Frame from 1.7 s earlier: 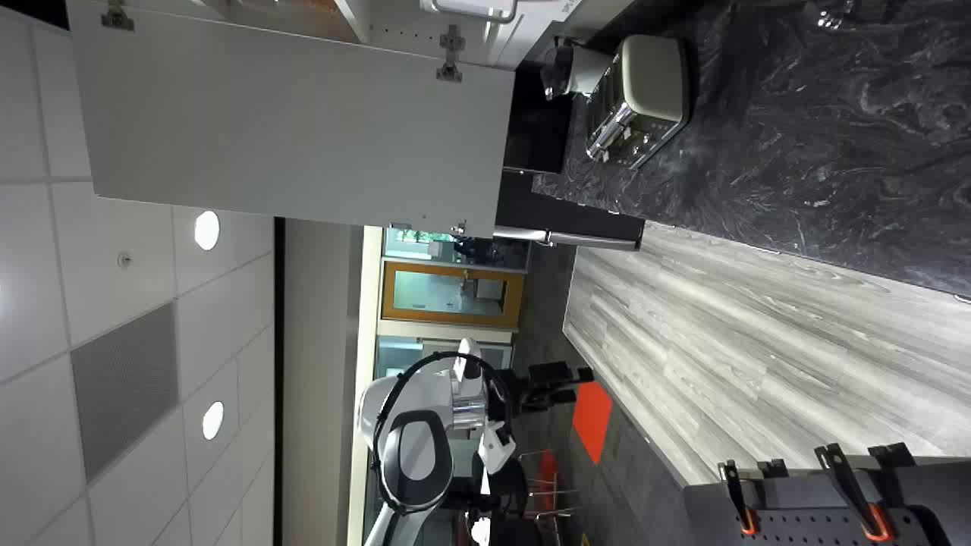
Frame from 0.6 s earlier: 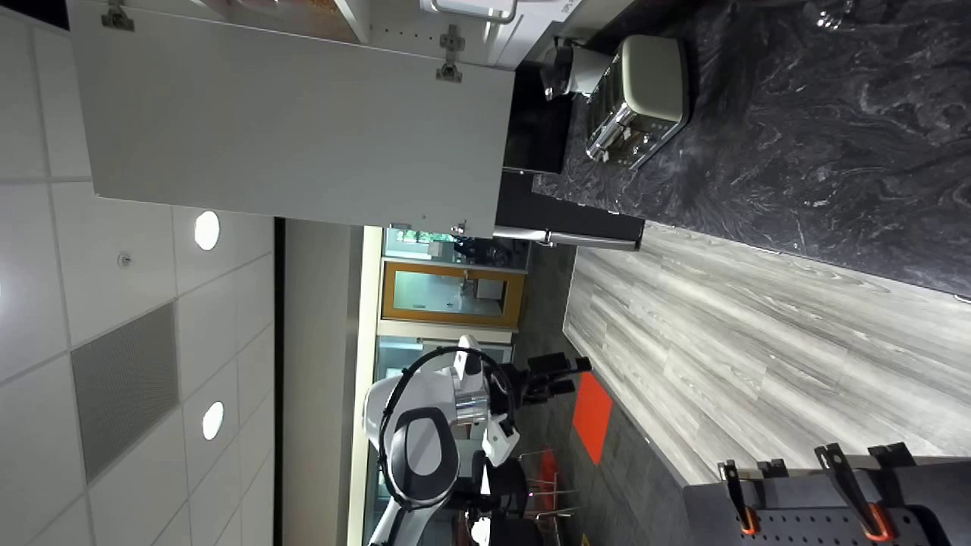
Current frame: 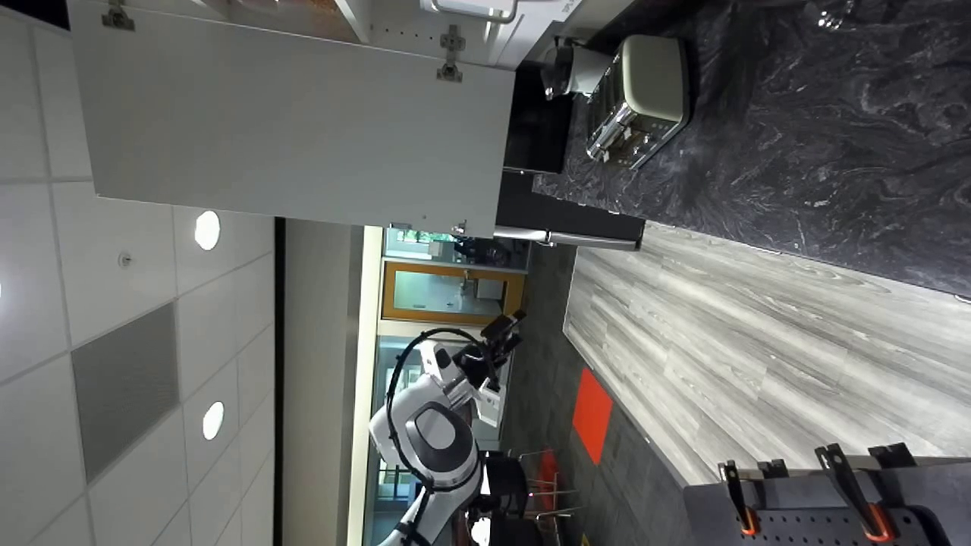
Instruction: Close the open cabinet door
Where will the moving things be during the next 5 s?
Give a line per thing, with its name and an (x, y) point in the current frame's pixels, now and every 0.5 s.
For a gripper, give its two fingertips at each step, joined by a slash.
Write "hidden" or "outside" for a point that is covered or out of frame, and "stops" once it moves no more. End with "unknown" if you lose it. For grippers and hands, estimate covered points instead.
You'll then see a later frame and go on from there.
gripper: (521, 312)/(518, 336) (484, 290)/(485, 310) (476, 285)/(477, 305) (448, 280)/(451, 299) (392, 272)/(399, 289) (396, 238)/(406, 254) (404, 239)/(413, 256) (416, 239)/(423, 252) (422, 235)/(424, 238) (425, 225)/(425, 225) (417, 225)/(417, 225)

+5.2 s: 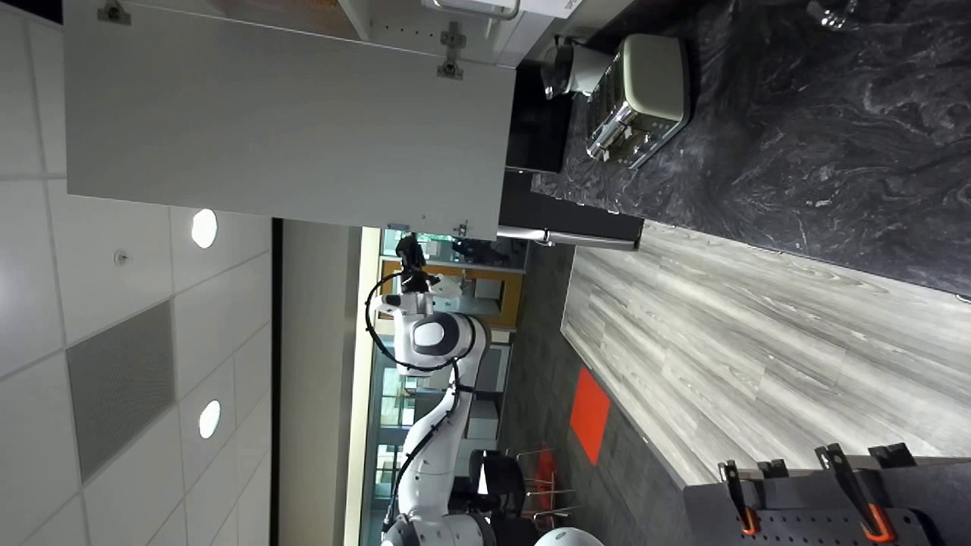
white cabinet door: (281, 123) (273, 118) (265, 113) (258, 104) (255, 99) (255, 100) (255, 99) (255, 98) (254, 96) (253, 90) (252, 85)
gripper: (408, 225)/(408, 225) (396, 223)/(397, 223) (394, 214)/(394, 214) (387, 199)/(387, 199) (379, 180)/(379, 180) (388, 225)/(388, 225) (407, 236)/(408, 236) (414, 202)/(414, 202) (416, 185)/(417, 185) (404, 172)/(405, 172) (391, 161)/(391, 160)

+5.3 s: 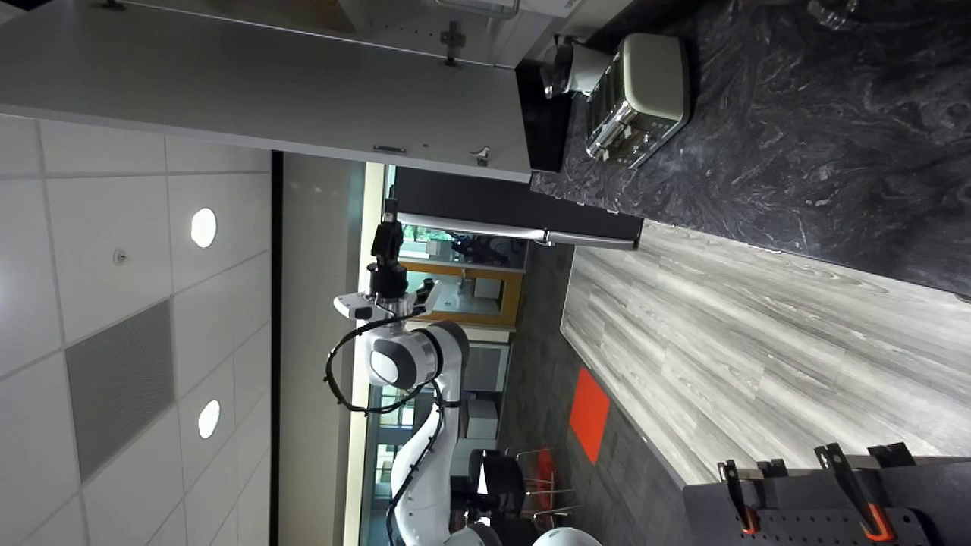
white cabinet door: (252, 85) (252, 85) (252, 85) (253, 81) (256, 69) (263, 55) (268, 49) (274, 44) (282, 41) (291, 38) (299, 36)
gripper: (390, 199)/(390, 199) (401, 198)/(401, 198) (407, 160)/(407, 160) (416, 143)/(416, 143) (413, 128)/(413, 128) (407, 105)/(408, 105) (410, 97)/(410, 97) (411, 93)/(411, 93) (418, 78)/(418, 78) stops

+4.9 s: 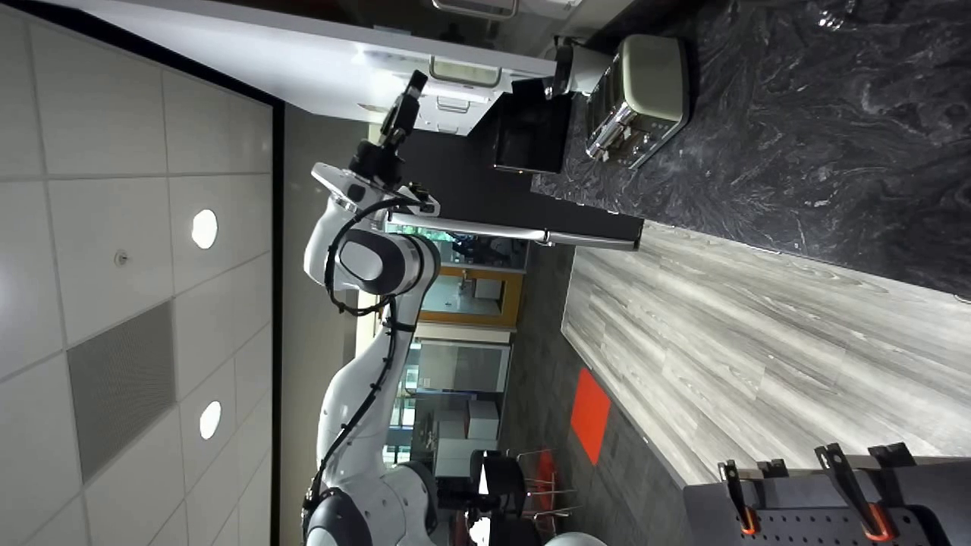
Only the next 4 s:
white cabinet door: (297, 36) (303, 34) (309, 33) (315, 31) (321, 29) (326, 27) stops
gripper: (421, 72)/(421, 72) (416, 100)/(416, 101) (421, 158)/(421, 158) (427, 196)/(427, 196) (440, 210)/(430, 212) stops

